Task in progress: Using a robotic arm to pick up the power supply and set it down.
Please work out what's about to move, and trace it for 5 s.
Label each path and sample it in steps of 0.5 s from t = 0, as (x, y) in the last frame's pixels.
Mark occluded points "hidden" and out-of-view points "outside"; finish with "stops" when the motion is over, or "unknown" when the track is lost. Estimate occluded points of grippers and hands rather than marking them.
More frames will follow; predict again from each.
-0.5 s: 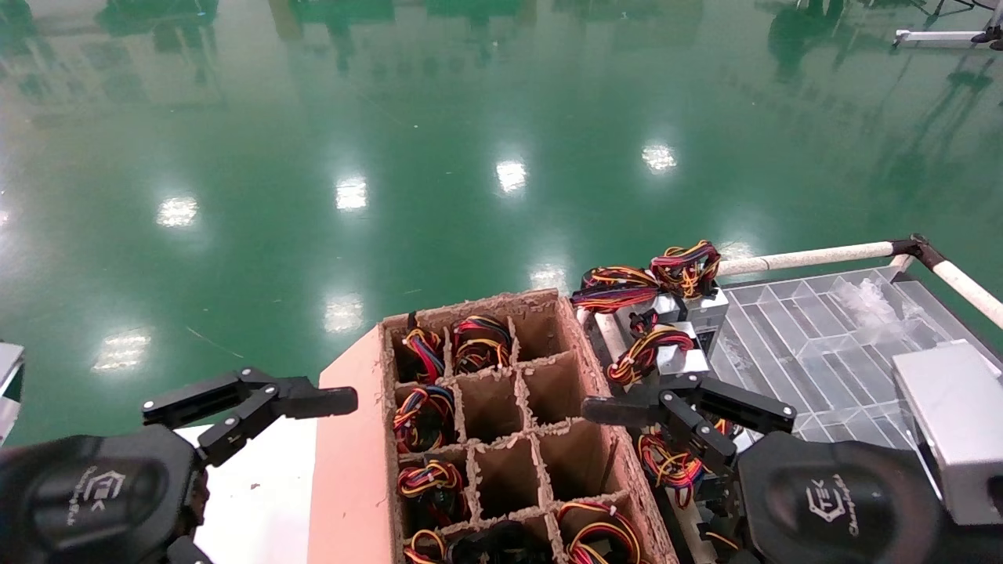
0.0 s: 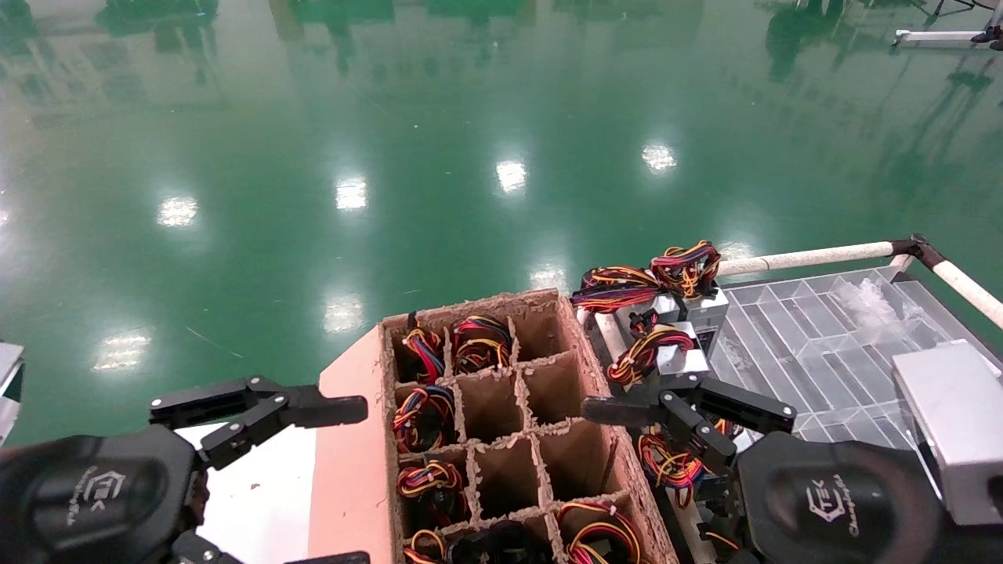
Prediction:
power supply with colored wires: (483, 354) (483, 354) (483, 354) (483, 354) (483, 354) (483, 354) (482, 353) (487, 325) (520, 277) (619, 291) (719, 305)
robot's left gripper: (314, 483) (330, 480) (339, 478) (340, 478) (340, 478) (339, 478) (330, 480) (314, 483) stops
robot's right gripper: (628, 516) (581, 437) (530, 374) (497, 324) (495, 324) (495, 325) (490, 333) (493, 292) (557, 148) (820, 15) (905, 168)

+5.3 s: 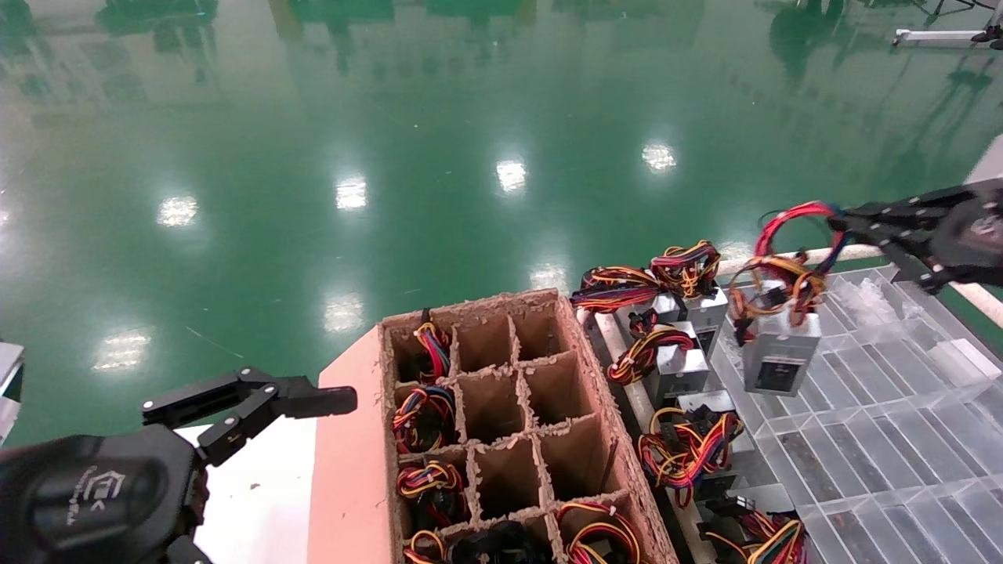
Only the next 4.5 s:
power supply with colored wires: (779, 313) (752, 328) (749, 335) (757, 336) (741, 338) (732, 343) stops
robot's right gripper: (850, 224) (778, 251) (792, 270) (818, 259) (786, 268) (776, 277) (780, 262) (781, 235) (735, 257) (691, 302)

